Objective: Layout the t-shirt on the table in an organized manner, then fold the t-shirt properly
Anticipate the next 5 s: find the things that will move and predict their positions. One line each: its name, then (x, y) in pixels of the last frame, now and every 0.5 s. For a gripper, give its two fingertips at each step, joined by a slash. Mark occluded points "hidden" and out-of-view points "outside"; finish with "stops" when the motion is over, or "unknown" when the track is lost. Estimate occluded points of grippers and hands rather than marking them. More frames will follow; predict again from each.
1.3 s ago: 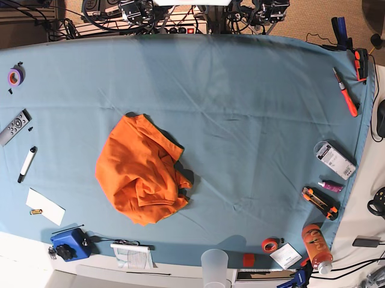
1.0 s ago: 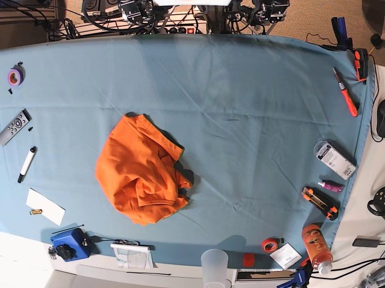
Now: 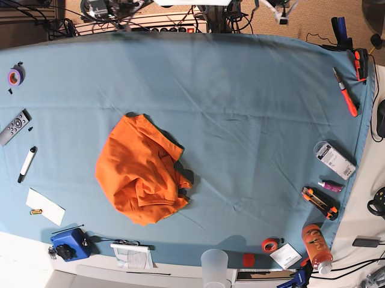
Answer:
orange t-shirt: (142, 172) (142, 172) (142, 172) (142, 172) (142, 172) (142, 172) (142, 172) (142, 172) (142, 172) (140, 173) (131, 170)
robot's left gripper: (271, 7)/(271, 7) outside outside (278, 16)/(277, 15) (278, 54)/(278, 54) (290, 99)/(269, 93) (291, 123)/(270, 116) (289, 125)/(268, 119) stops
robot's right gripper: (133, 2)/(133, 2) outside outside (119, 29)/(118, 29) (103, 49)/(102, 49) (101, 56)/(90, 61) (107, 106)/(92, 114) (136, 128)/(125, 138) (147, 123)/(137, 134) (138, 128)/(138, 129) (132, 162)/(131, 162)

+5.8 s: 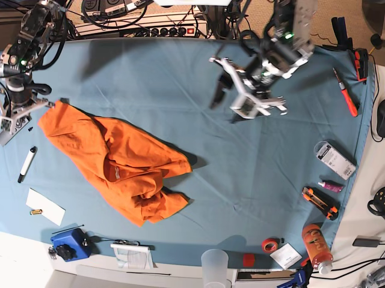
orange t-shirt: (120, 161) (120, 161) (120, 161) (120, 161) (120, 161) (121, 161) (136, 157) (177, 149) (199, 141) (203, 139) (203, 139)
robot's left gripper: (231, 123)/(212, 111) (204, 166)/(186, 155) (197, 172)/(181, 164) (184, 176)/(168, 169) (185, 174)/(175, 168) (183, 166)/(182, 165) (209, 169)/(207, 168) (264, 138)/(262, 138) (283, 98)/(281, 97) stops
robot's right gripper: (26, 114)/(26, 114) (34, 110)/(33, 110) (39, 107)/(32, 106) (39, 107)/(32, 106) (40, 106)/(32, 104) (40, 106)/(32, 105) (39, 109)/(31, 108) (55, 117)/(47, 116) (118, 123)/(110, 126) (175, 121)/(161, 135) (182, 121)/(171, 136)

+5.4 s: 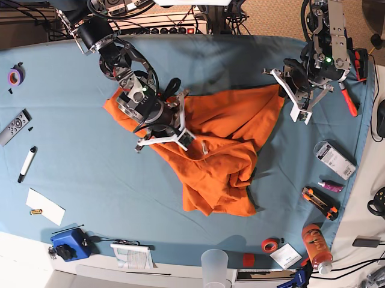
orange t-shirt: (202, 139) (202, 139) (191, 147) (192, 140) (194, 138) (194, 138) (194, 138) (194, 138) (192, 139) (185, 142) (181, 143)
robot's left gripper: (283, 98)/(281, 98) (285, 98)/(283, 98) (290, 95)/(288, 95) (304, 95)/(302, 94) (310, 100)/(298, 97) (313, 130)/(300, 128) (311, 134)/(297, 131) (311, 134)/(297, 131) (311, 136)/(297, 134) (295, 174)/(280, 171) (278, 208)/(264, 206)
robot's right gripper: (175, 130)/(174, 131) (152, 166)/(151, 167) (69, 171)/(68, 171) (59, 132)/(58, 132) (56, 125)/(49, 126) (91, 143)/(78, 148) (159, 144)/(149, 154) (176, 140)/(166, 149) (146, 171)/(145, 171) (110, 194)/(110, 194) (91, 190)/(90, 190)

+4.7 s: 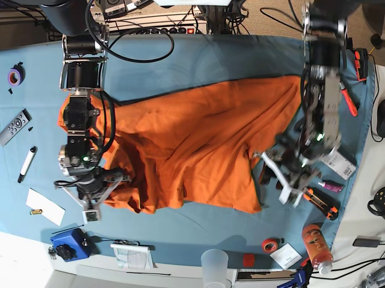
orange t-shirt: (182, 143) (180, 143) (180, 143) (180, 166) (178, 196) (179, 224) (190, 242) (217, 228) (228, 225) (247, 223) (248, 223)
robot's left gripper: (278, 191)/(263, 187) (270, 207)/(256, 206) (261, 198)/(247, 197) (243, 199)/(242, 199) (249, 255)/(247, 255) outside outside outside outside outside outside
robot's right gripper: (102, 191)/(102, 191) (92, 188)/(92, 188) (92, 186)/(92, 186) (94, 187)/(93, 187) (64, 231)/(63, 231) outside outside outside (52, 265)/(52, 265) (119, 229)/(110, 233) (150, 202)/(142, 208)

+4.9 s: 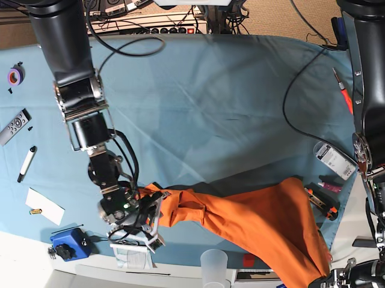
orange t-shirt: (248, 223) (248, 223) (248, 223) (247, 222) (247, 218) (244, 218) (234, 218) (217, 219) (217, 199) (217, 176) (214, 156)
robot's left gripper: outside outside outside outside (304, 284)/(303, 285) (303, 280)/(302, 280) (298, 272)/(298, 272) (320, 239)/(319, 239) (321, 210)/(321, 210) (315, 155)/(315, 155) (336, 123)/(336, 123)
robot's right gripper: (151, 211)/(143, 217) (161, 201)/(153, 206) (177, 207)/(169, 212) (179, 207)/(170, 209) (177, 202)/(167, 203) (164, 213)/(164, 213) (138, 250)/(138, 250) (99, 246)/(98, 246) (104, 214)/(103, 214) (94, 152)/(94, 152) (92, 104)/(91, 104)

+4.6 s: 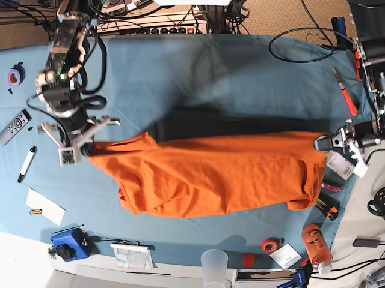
orange t-shirt: (217, 173) (214, 153) (212, 143) (211, 141) stops
robot's left gripper: (319, 153)/(318, 153) (337, 120)/(337, 121) (338, 122)/(334, 121) (356, 129)/(349, 128) (340, 158)/(331, 155) (346, 170)/(336, 167) (346, 170)/(336, 167) (346, 170)/(337, 167) (343, 168)/(334, 166) (337, 167)/(327, 165) (362, 171)/(352, 168)
robot's right gripper: (91, 145)/(90, 145) (92, 100)/(92, 100) (96, 86)/(92, 87) (78, 93)/(72, 95) (77, 137)/(63, 139) (98, 178)/(88, 178) (125, 186)/(116, 185) (132, 186)/(125, 184) (91, 187)/(90, 187) (115, 186)/(106, 186) (142, 180)/(133, 178)

